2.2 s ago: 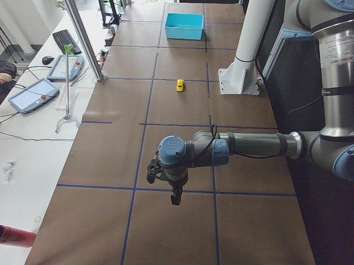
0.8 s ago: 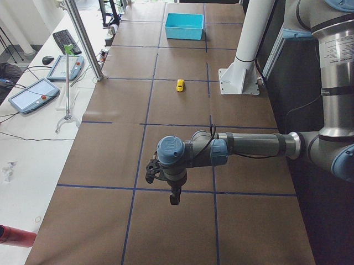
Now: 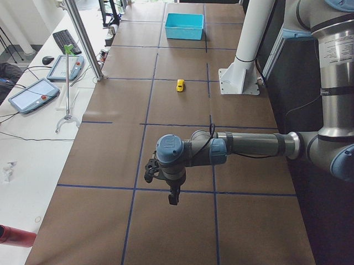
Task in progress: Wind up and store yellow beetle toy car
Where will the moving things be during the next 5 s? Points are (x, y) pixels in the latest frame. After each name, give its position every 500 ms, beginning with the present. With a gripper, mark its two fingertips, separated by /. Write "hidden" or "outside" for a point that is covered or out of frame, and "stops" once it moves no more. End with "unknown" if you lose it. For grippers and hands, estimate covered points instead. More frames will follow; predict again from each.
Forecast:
robot's left gripper: (175, 201)/(180, 180) (165, 185)/(171, 166) (147, 138)/(156, 123) (145, 100)/(158, 92) (156, 88)/(170, 83) (167, 84)/(181, 81) (171, 82)/(185, 81) (174, 77)/(187, 77) (175, 77)/(187, 77) (176, 79)/(188, 79) (176, 80)/(188, 80)

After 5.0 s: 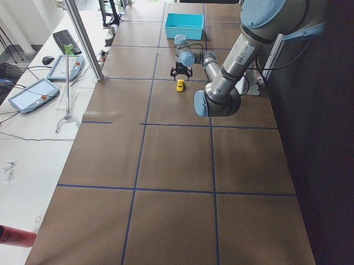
yellow beetle toy car: (180, 85) (180, 85) (180, 85) (180, 85) (179, 84) (177, 82) (175, 81) (175, 83) (174, 87) (173, 92) (172, 95)
robot's left gripper: (176, 80)/(188, 80) (176, 82)/(188, 82) (177, 82)/(188, 82) (177, 82)/(187, 82) (178, 83)/(184, 83) (175, 80)/(181, 80) (173, 78)/(180, 79) (172, 79)/(179, 80) (172, 83)/(179, 84) (170, 90)/(177, 91) (168, 95)/(176, 96)

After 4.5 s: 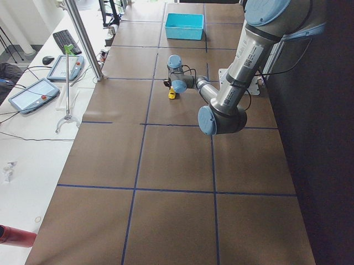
yellow beetle toy car: (173, 92) (172, 95) (173, 86) (181, 52) (184, 42) stops
robot's left gripper: (170, 90)/(177, 91) (168, 95)/(176, 96) (165, 96)/(178, 95) (163, 101)/(176, 98) (160, 111)/(173, 104) (154, 127)/(166, 117) (148, 149)/(155, 135) (151, 169)/(154, 152) (163, 195)/(166, 175) (169, 201)/(171, 181) (170, 202)/(173, 182)

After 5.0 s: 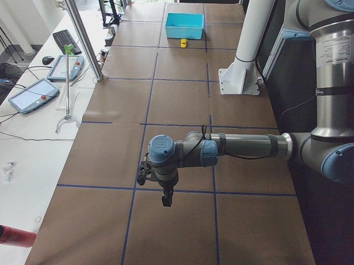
robot's left gripper: (170, 202)/(173, 182) (168, 200)/(172, 180) (168, 199)/(171, 179) (167, 199)/(171, 179) (167, 199)/(171, 178) (166, 198)/(170, 178) (165, 196)/(170, 176) stops

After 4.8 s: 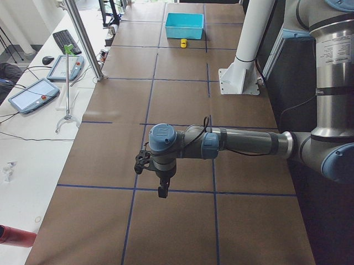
robot's left gripper: (165, 195)/(170, 175) (166, 195)/(170, 175) (167, 195)/(171, 175) (168, 197)/(172, 177) (169, 199)/(173, 179) (170, 200)/(174, 180) stops
robot's right gripper: outside outside outside outside outside (179, 12)/(173, 9) (186, 27)/(176, 24) (186, 35)/(176, 33) (187, 38)/(177, 37) (188, 42)/(178, 41) (189, 42)/(178, 42)

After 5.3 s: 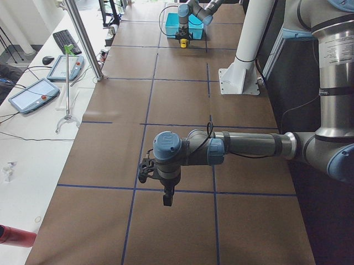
yellow beetle toy car: (184, 43) (183, 40) (183, 35) (183, 24) (182, 21) (182, 24) (182, 26) (181, 27) hidden hidden hidden
robot's right gripper: (188, 43)/(179, 43) (184, 43)/(179, 42) (185, 34)/(180, 33) (185, 19)/(180, 19) (184, 21)/(179, 21) (183, 25)/(178, 25) (183, 29)/(178, 29) (183, 30)/(178, 30) (185, 29)/(177, 29) (186, 18)/(176, 17) (187, 3)/(179, 0)

